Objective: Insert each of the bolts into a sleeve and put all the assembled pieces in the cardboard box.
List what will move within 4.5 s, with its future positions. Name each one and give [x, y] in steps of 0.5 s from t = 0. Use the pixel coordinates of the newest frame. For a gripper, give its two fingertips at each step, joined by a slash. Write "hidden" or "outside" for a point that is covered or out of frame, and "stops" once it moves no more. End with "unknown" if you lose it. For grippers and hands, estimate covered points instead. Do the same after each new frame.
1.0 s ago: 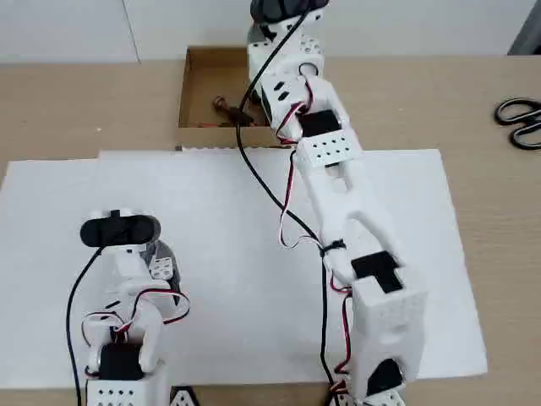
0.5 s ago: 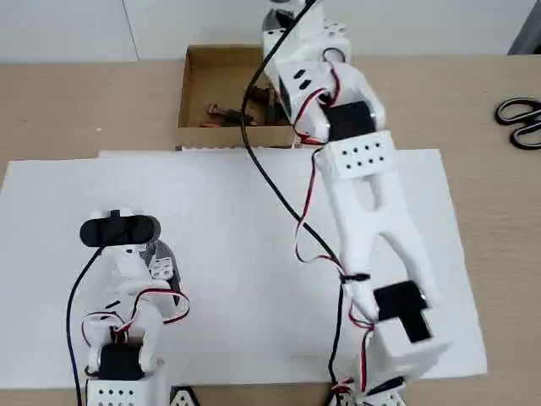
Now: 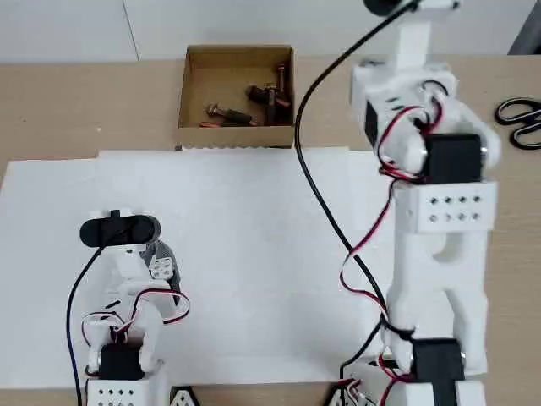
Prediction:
right gripper: [365, 78]/[365, 113] [404, 171]/[401, 195] [390, 201]/[388, 220] [375, 232]/[375, 245] [363, 256]/[365, 266] stops

